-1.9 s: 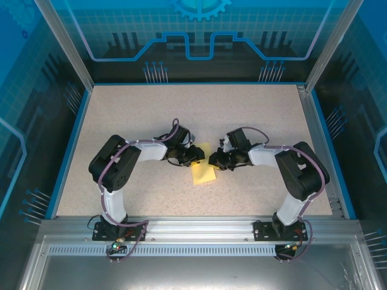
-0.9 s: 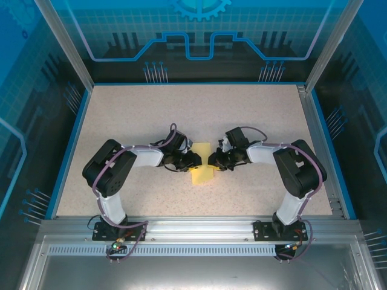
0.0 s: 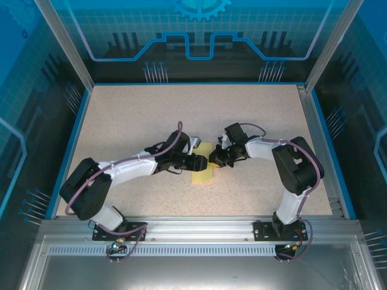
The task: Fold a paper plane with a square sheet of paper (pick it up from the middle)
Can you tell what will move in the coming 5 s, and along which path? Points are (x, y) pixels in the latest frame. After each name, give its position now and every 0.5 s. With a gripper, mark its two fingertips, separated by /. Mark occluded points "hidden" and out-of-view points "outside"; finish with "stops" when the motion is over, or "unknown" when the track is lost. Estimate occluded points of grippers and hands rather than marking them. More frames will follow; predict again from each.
robot's left gripper: (198, 164)/(206, 165) (200, 177)/(209, 183) (202, 174)/(210, 181) (205, 175)/(205, 175) (202, 174)/(202, 174) (202, 174)/(202, 174) (201, 174)/(201, 174) (197, 172)/(198, 172) (195, 172)/(196, 172) stops
robot's right gripper: (209, 163)/(209, 163) (208, 163)/(209, 164) (209, 164)/(209, 164) (209, 164)/(210, 164) (215, 154)/(220, 157) (206, 152)/(207, 152) (204, 155)/(205, 156) stops

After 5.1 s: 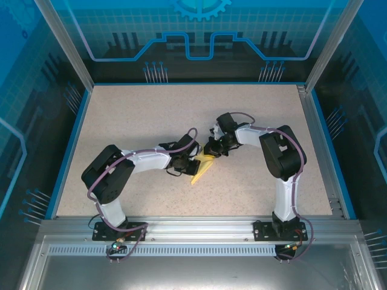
robot's right gripper: (205, 155)/(206, 156) (205, 155)/(206, 156) (204, 155)/(206, 156) (217, 148)/(219, 148) (206, 175)/(206, 175) (194, 178)/(194, 178) (192, 179)/(192, 179) (192, 180)/(192, 180) (198, 172)/(198, 172) stops

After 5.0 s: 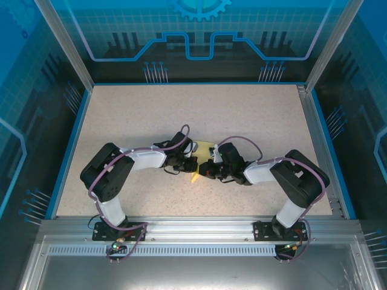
robot's right gripper: (198, 171)/(198, 171) (201, 171)/(201, 171) (199, 170)/(199, 170) (199, 173)/(199, 173) (203, 164)/(203, 164) (205, 167)/(205, 167) (210, 160)/(210, 160) (210, 161)/(210, 161) (211, 156)/(211, 156) (211, 160)/(211, 160) (204, 157)/(204, 157)

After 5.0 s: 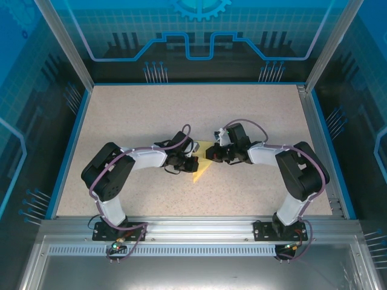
robot's left gripper: (196, 169)/(196, 169) (196, 169)/(196, 169) (187, 167)/(196, 168) (201, 169)/(203, 168) (201, 176)/(203, 175) (199, 179)/(200, 178) (191, 186)/(193, 185) (199, 172)/(200, 171) (196, 175)/(197, 175) stops
robot's right gripper: (204, 157)/(204, 157) (203, 164)/(203, 164) (203, 164)/(203, 164) (203, 164)/(203, 164) (203, 164)/(203, 164) (204, 164)/(204, 164) (204, 164)/(204, 164) (204, 164)/(204, 164) (204, 159)/(204, 159) (201, 169)/(201, 169) (211, 161)/(211, 161)

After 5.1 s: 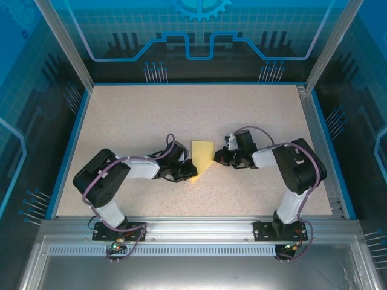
robot's left gripper: (195, 175)/(196, 175) (195, 176)/(195, 176) (192, 178)/(193, 178) (196, 174)/(198, 172) (195, 180)/(197, 179) (187, 184)/(189, 183) (193, 167)/(195, 166) stops
robot's right gripper: (213, 159)/(213, 159) (209, 153)/(209, 153) (200, 166)/(200, 166) (200, 166)/(200, 166) (200, 166)/(200, 166) (200, 166)/(200, 166) (208, 156)/(209, 157) (211, 162)/(216, 164) (205, 161)/(210, 163) (202, 153)/(206, 155) (206, 154)/(206, 154)

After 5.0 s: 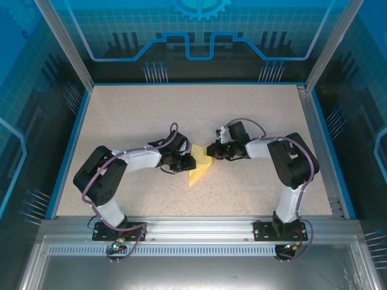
robot's left gripper: (190, 168)/(194, 167) (191, 167)/(195, 167) (188, 163)/(196, 161) (191, 174)/(202, 175) (190, 176)/(199, 177) (191, 176)/(200, 177) (190, 176)/(198, 177) (190, 176)/(197, 177) (191, 176)/(196, 177) (193, 176)/(196, 176) (196, 176)/(197, 177)
robot's right gripper: (205, 154)/(206, 154) (206, 154)/(210, 156) (202, 151)/(206, 153) (201, 152)/(204, 153) (202, 153)/(205, 154) (201, 152)/(204, 153) (202, 152)/(204, 153) (202, 152)/(203, 153) (202, 152)/(204, 153) (202, 152)/(204, 154) (210, 143)/(216, 146)

